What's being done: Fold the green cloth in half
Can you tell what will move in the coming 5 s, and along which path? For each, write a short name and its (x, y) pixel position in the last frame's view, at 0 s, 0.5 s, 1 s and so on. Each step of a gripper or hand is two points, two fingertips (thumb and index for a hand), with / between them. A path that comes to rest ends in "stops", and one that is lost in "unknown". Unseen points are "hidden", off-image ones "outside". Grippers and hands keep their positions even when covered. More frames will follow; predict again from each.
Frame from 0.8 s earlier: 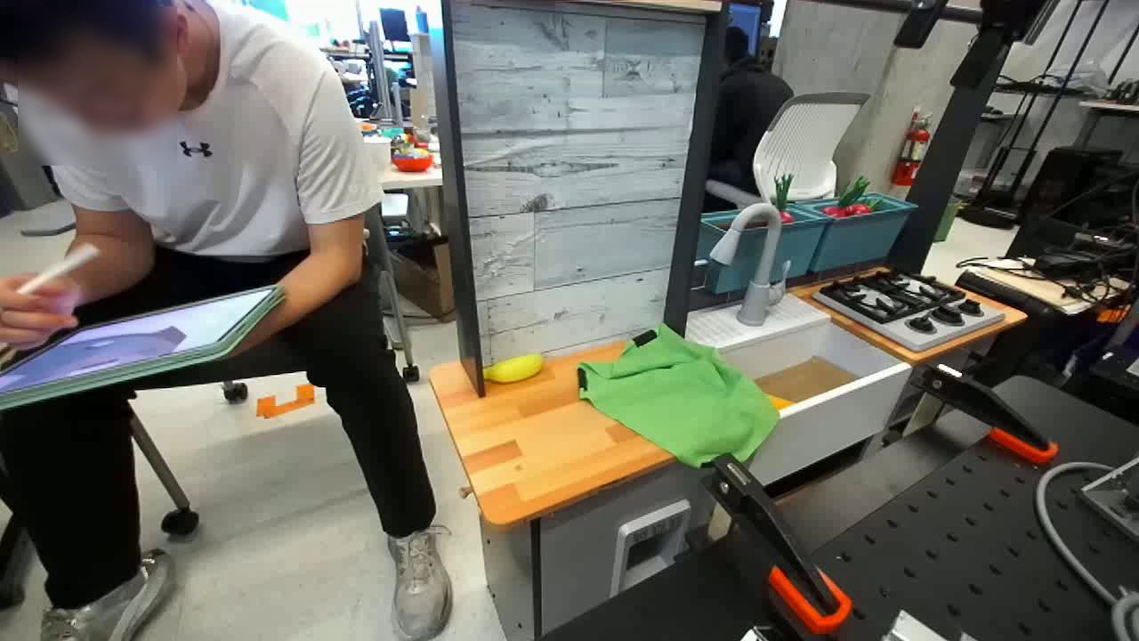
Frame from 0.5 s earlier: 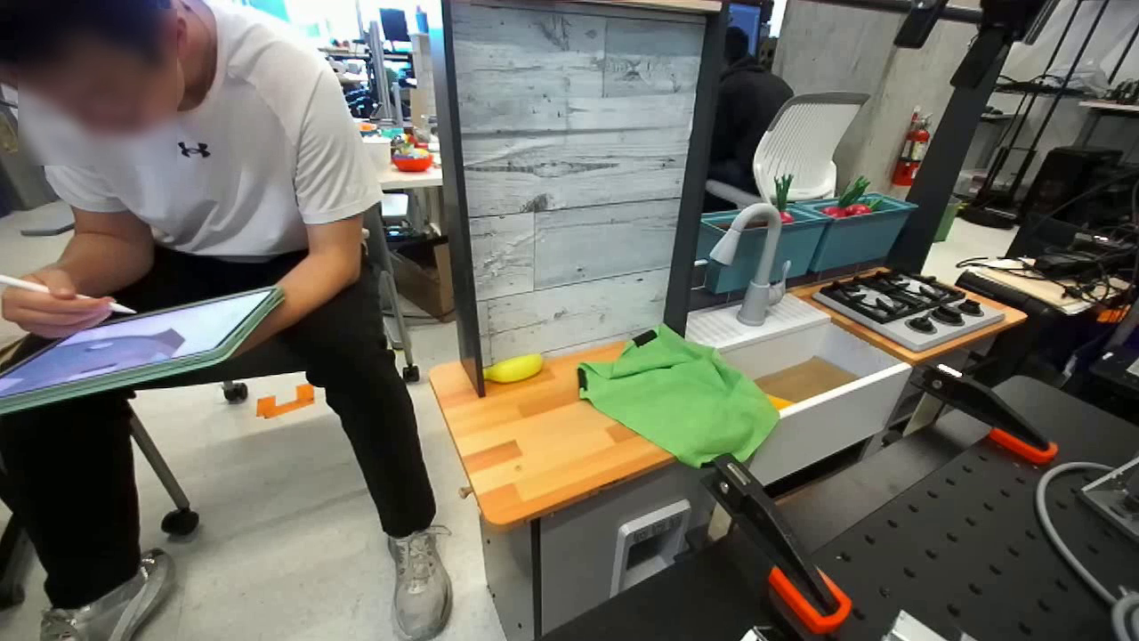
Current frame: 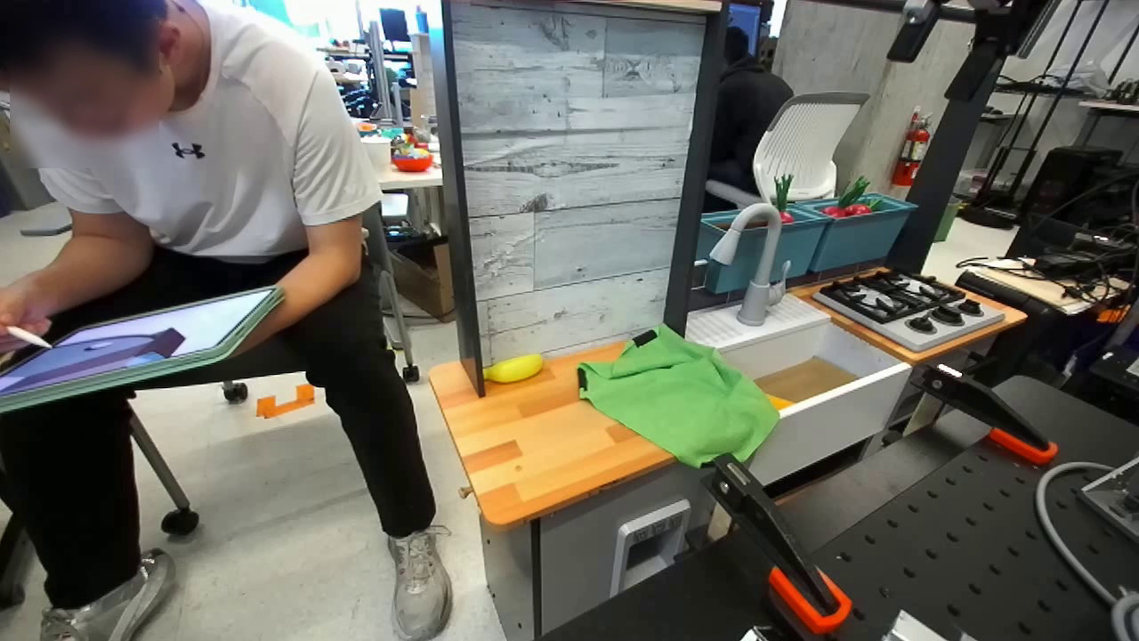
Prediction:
hand on the left: (18, 328)/(25, 342) (4, 332)/(10, 346) (16, 338)/(32, 354) (14, 342)/(30, 356) (17, 346)/(34, 360) (14, 347)/(32, 361) (10, 347)/(28, 361) (5, 348)/(22, 363) (1, 350)/(16, 363) stops
gripper: (955, 100)/(901, 64) (866, 186)/(808, 167) (774, 272)/(717, 265) (699, 331)/(642, 330) (654, 362)/(600, 366) (620, 374)/(566, 379) (590, 384)/(555, 388) (577, 384)/(571, 385) (568, 386)/(563, 387) (557, 365)/(552, 366) (609, 347)/(604, 348)

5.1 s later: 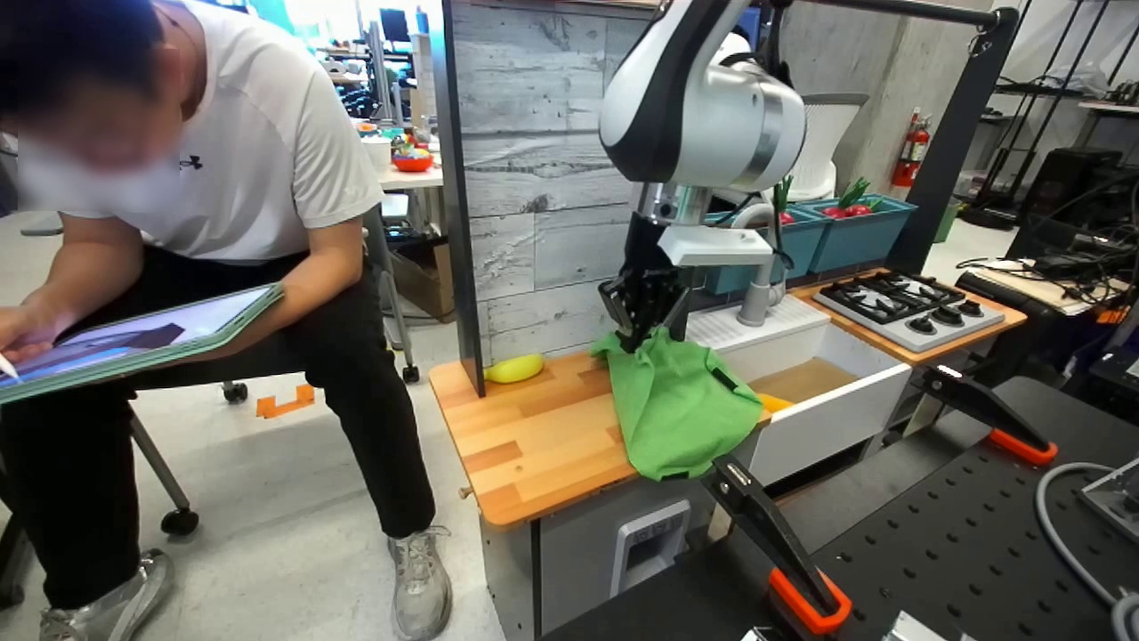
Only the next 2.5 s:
green cloth: (680, 402) (696, 401) (705, 406) stops
gripper: (632, 348)/(627, 349) (715, 353)/(710, 353) (748, 392)/(744, 392) (764, 397)/(735, 400) (772, 366)/(722, 369) (763, 300)/(712, 300)

